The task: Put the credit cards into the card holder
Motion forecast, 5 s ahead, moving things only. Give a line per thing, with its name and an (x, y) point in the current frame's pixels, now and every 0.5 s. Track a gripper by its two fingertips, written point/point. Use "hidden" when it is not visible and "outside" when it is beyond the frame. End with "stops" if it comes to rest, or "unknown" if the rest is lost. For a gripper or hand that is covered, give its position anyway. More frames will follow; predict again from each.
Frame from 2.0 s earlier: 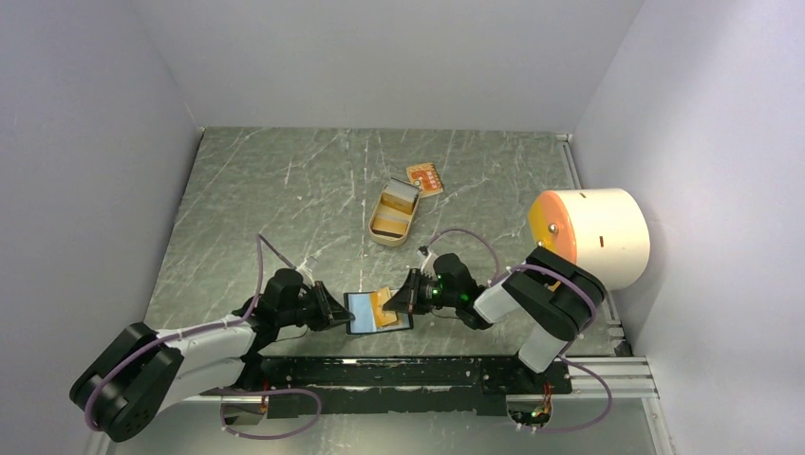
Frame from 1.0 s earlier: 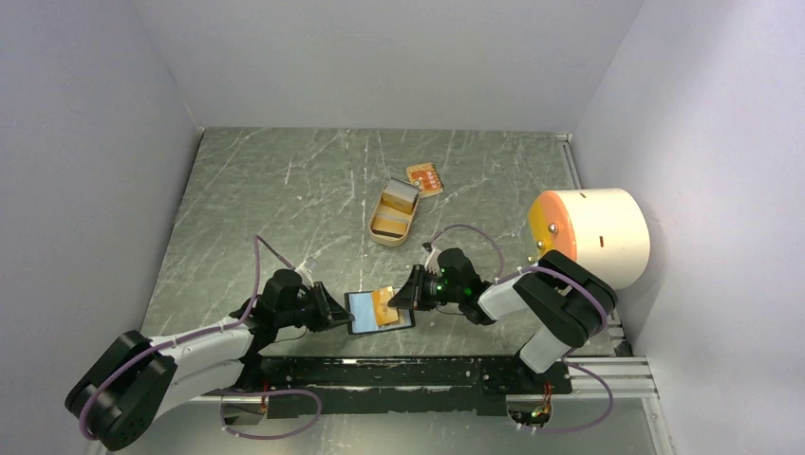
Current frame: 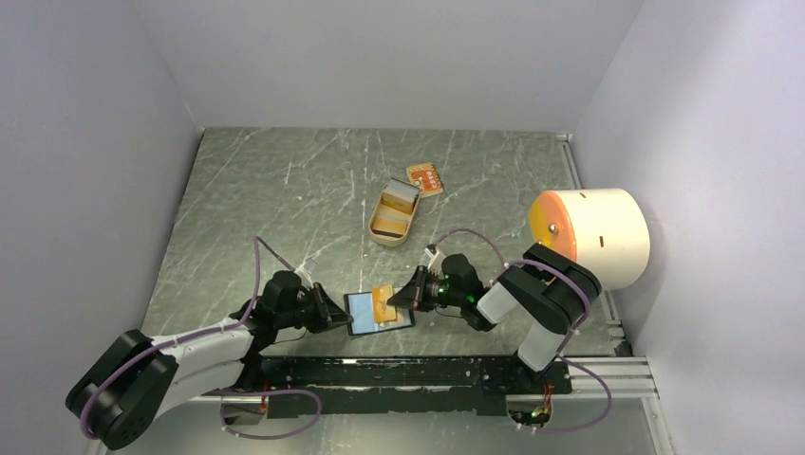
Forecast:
gold credit card: (384, 304) (382, 308) (381, 308) (381, 309) (381, 309) (381, 308) (382, 309) (380, 310) (376, 310) (375, 310) (369, 312)
robot's right gripper: (388, 302)/(388, 302) (386, 305)/(386, 305) (383, 307)/(383, 307) (385, 308)/(385, 308) (387, 307)/(387, 307) (386, 307)/(386, 307) (386, 308)/(386, 308) (385, 309)/(385, 309) (378, 308)/(381, 308) (386, 302)/(392, 302) (373, 308)/(379, 308)

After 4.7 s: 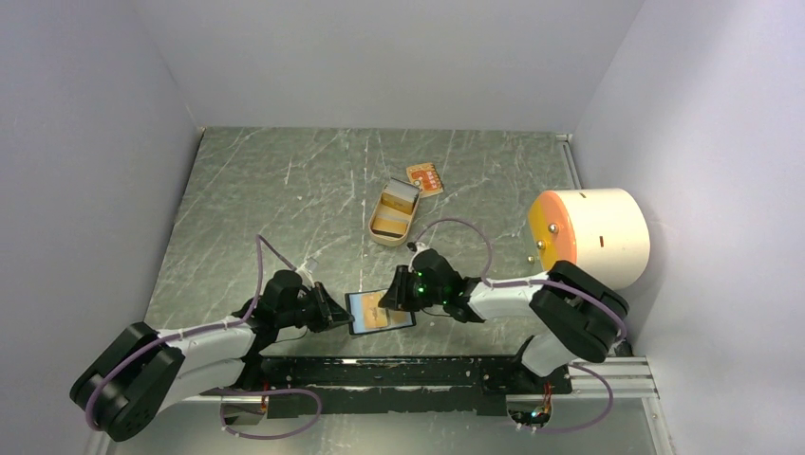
gold credit card: (375, 310) (365, 313) (363, 310) (361, 306) (359, 306) (358, 307) (358, 307) (358, 307) (359, 306) (362, 305) hidden
robot's left gripper: (353, 317)/(353, 317) (353, 319)/(354, 318) (355, 317)/(356, 317) (355, 309)/(355, 309) (352, 309)/(352, 309) (351, 310)/(351, 310) (351, 309)/(352, 309) (352, 309)/(352, 309) (352, 309)/(352, 309) (356, 305)/(362, 302) (377, 299)/(383, 296)
robot's right gripper: (380, 304)/(386, 304) (370, 309)/(375, 309) (369, 313)/(375, 313) (387, 300)/(397, 299) (400, 290)/(412, 287) (406, 294)/(413, 292) (401, 294)/(410, 292) (406, 295)/(409, 295) stops

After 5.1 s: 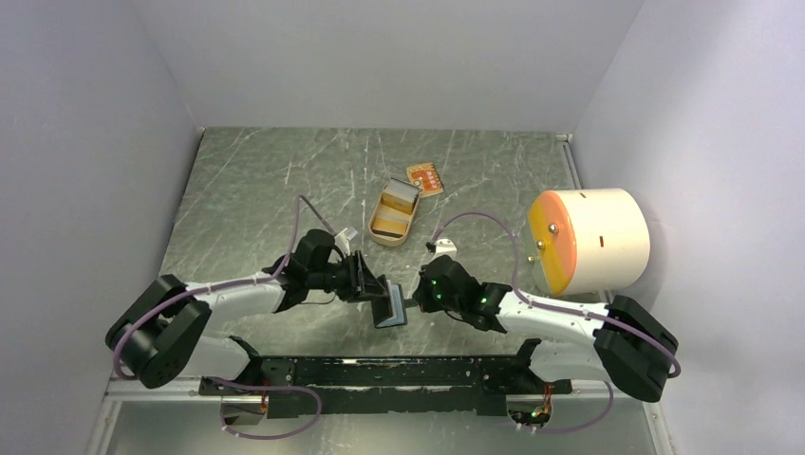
robot's right gripper: (415, 295)/(415, 295) (411, 295)/(411, 295) (408, 295)/(408, 295) (403, 300)/(403, 300) (401, 296)/(403, 296) (404, 296)/(409, 295) (408, 300)/(411, 300) (407, 299)/(407, 299) (402, 300)/(402, 300) stops

